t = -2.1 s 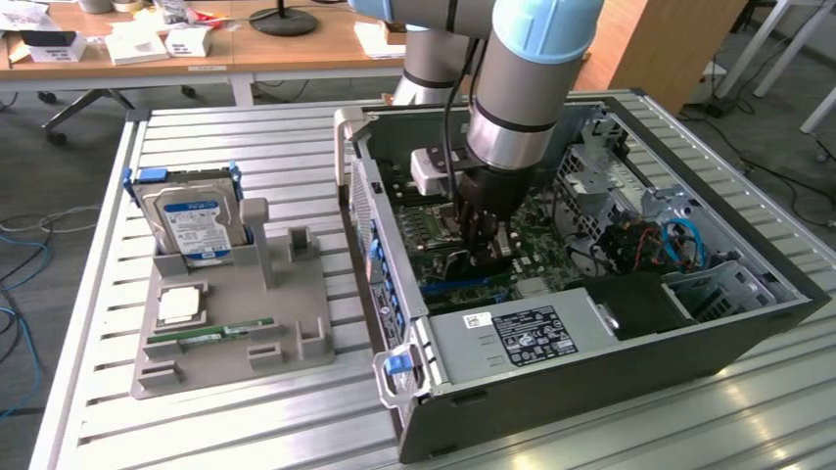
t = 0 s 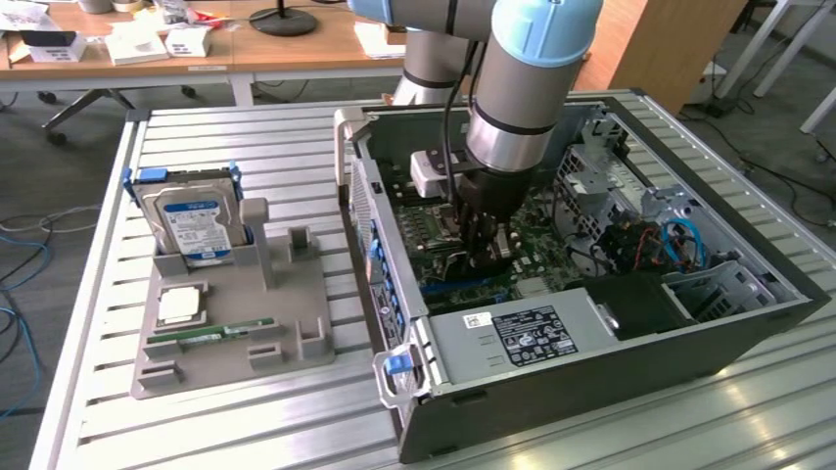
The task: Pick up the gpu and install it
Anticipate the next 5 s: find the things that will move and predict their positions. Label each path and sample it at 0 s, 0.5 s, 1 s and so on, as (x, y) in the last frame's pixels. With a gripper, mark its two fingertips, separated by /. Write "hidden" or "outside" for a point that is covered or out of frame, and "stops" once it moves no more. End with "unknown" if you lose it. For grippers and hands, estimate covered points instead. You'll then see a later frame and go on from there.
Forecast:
gripper: (466, 260)/(470, 270) (466, 260)/(470, 270) (465, 257)/(471, 272) (465, 256)/(472, 271) (467, 249)/(474, 264) (470, 239)/(477, 254) (472, 231)/(479, 246) (474, 223)/(482, 238) (476, 216)/(484, 232) stops

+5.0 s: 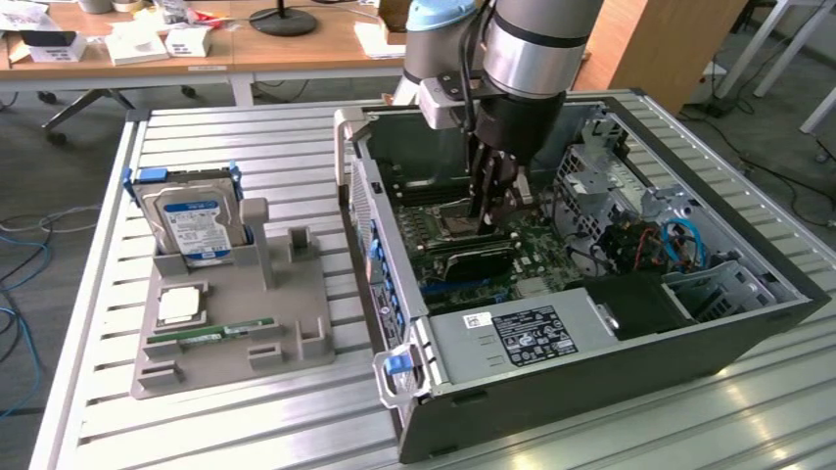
gripper: (476, 216)/(484, 232) (476, 216)/(484, 232) (478, 220)/(481, 227) (480, 224)/(480, 224) (480, 224)/(480, 224) (479, 225)/(479, 226) (478, 228)/(479, 229) (478, 231)/(478, 231) (477, 234)/(477, 234) (476, 236)/(476, 237) (475, 241)/(475, 241)

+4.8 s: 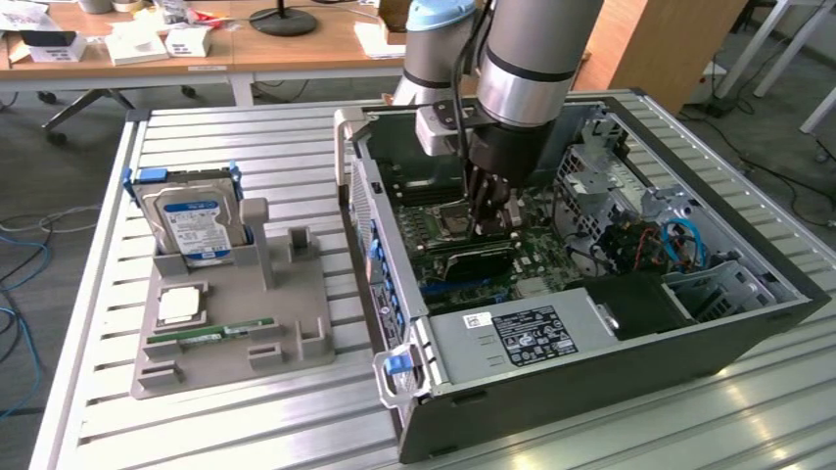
gripper: (475, 239)/(475, 240) (474, 242)/(475, 242) (473, 242)/(474, 243) (471, 242)/(471, 242) (470, 243)/(470, 243) (469, 245)/(469, 245) (466, 245)/(466, 246) stops

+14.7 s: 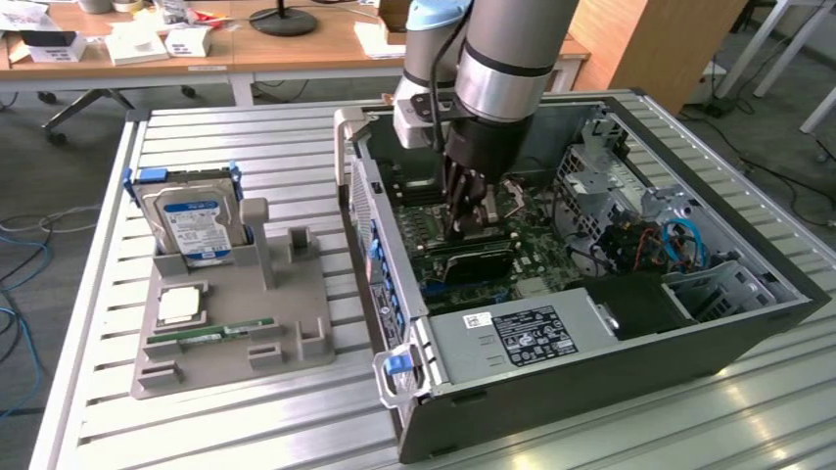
gripper: (455, 237)/(455, 237) (453, 237)/(453, 237) (447, 238)/(447, 238) (436, 240)/(436, 240) (427, 241)/(427, 242) (420, 242)/(421, 243) (415, 243)/(415, 244) (410, 244)/(410, 244) stops

